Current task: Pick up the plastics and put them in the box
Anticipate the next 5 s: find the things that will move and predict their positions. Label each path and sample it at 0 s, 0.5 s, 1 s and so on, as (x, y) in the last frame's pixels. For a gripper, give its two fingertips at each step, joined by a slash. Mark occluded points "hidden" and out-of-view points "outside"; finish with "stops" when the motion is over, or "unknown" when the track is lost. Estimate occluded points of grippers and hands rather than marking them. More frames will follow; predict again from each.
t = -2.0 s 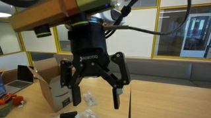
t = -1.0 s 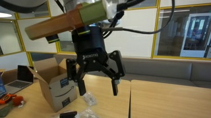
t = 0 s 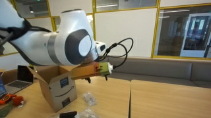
small clear plastic bag: (90, 99) (90, 99) (90, 99) (89, 98) (89, 98) (88, 98) (86, 97) (83, 96) (83, 95) (87, 91) (91, 87)
gripper: (106, 79)/(91, 82) (89, 85)/(75, 88) (79, 75)/(67, 79) (84, 86)/(73, 91) (92, 103)/(83, 109) (96, 101)/(89, 107) (96, 96)/(89, 102) (93, 96)/(88, 101) (92, 98)/(89, 100) (94, 99)/(94, 100) (101, 92)/(100, 93)

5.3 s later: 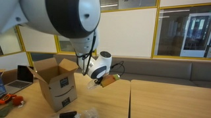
small clear plastic bag: (93, 85) (89, 72) (85, 61) (71, 60) (62, 65) (55, 73) hidden hidden hidden hidden hidden
gripper: (101, 85)/(101, 86) (99, 70)/(98, 70) (93, 59)/(92, 60) (80, 57)/(79, 57) (67, 58)/(66, 59) (62, 66)/(60, 67) (68, 72)/(60, 75) (76, 66)/(66, 70) (84, 64)/(73, 67) (83, 74)/(71, 78) (75, 90)/(60, 93)

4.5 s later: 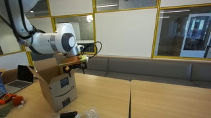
large printed plastic air pillows: (69, 117) (69, 117) (69, 117) (69, 117) (69, 117) (69, 117) (69, 117) (69, 117) (72, 117) (87, 110) (101, 95)
crumpled clear plastic bag: (91, 115) (91, 115) (91, 115) (91, 115) (91, 115) (91, 115) (91, 115) (91, 115) (91, 115) (95, 115) (98, 115)
flat black device: (69, 115) (69, 115) (69, 115) (69, 115) (69, 115) (69, 115) (69, 115) (70, 115) (77, 117) stops
gripper: (84, 73)/(71, 77) (75, 89)/(61, 92) (71, 104)/(56, 107) (71, 113)/(59, 113) outside outside/(56, 117) outside outside outside (80, 114)/(79, 114) (95, 91)/(94, 91)

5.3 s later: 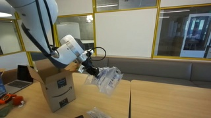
large printed plastic air pillows: (105, 80) (99, 66) (90, 55) (76, 50) (63, 56) (52, 64) (53, 72) (58, 78) (66, 82) (75, 84) (78, 81)
open cardboard box: (56, 85) (56, 85) (56, 85) (56, 85) (56, 85) (56, 85) (57, 85) (63, 86) (70, 88) (78, 90) (81, 90)
gripper: (99, 78)/(98, 78) (95, 66)/(94, 66) (87, 54)/(86, 54) (72, 49)/(71, 49) (61, 53)/(59, 53) (51, 60)/(49, 60) (57, 75)/(56, 74) (62, 82)/(60, 81) (70, 88)/(68, 88) (79, 92)/(77, 92) (87, 86)/(79, 86)

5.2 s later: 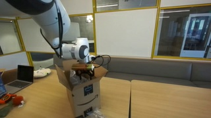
large printed plastic air pillows: (79, 81) (78, 84) (75, 87) (75, 87) hidden hidden hidden hidden hidden (75, 87) (75, 87)
gripper: (91, 80)/(81, 80) (100, 71)/(90, 71) (112, 68)/(100, 69) (120, 77)/(106, 78) (114, 89)/(99, 90) (99, 105)/(84, 106) (94, 116)/(80, 117) (102, 117)/outside (103, 117)/outside outside (108, 117)/outside

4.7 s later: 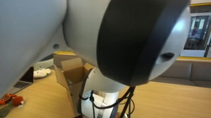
crumpled clear plastic bag: hidden hidden (98, 117) (105, 103) (114, 85) (108, 71) (97, 64) (87, 64) (81, 71) (82, 78) (81, 81)
gripper: outside outside (102, 115)/(101, 116) (104, 102)/(103, 102) (114, 85)/(114, 85) (109, 72)/(108, 73) (97, 65)/(97, 65) (87, 64)/(87, 64) (79, 72)/(78, 72) (83, 79)/(76, 79) (88, 80)/(77, 80)

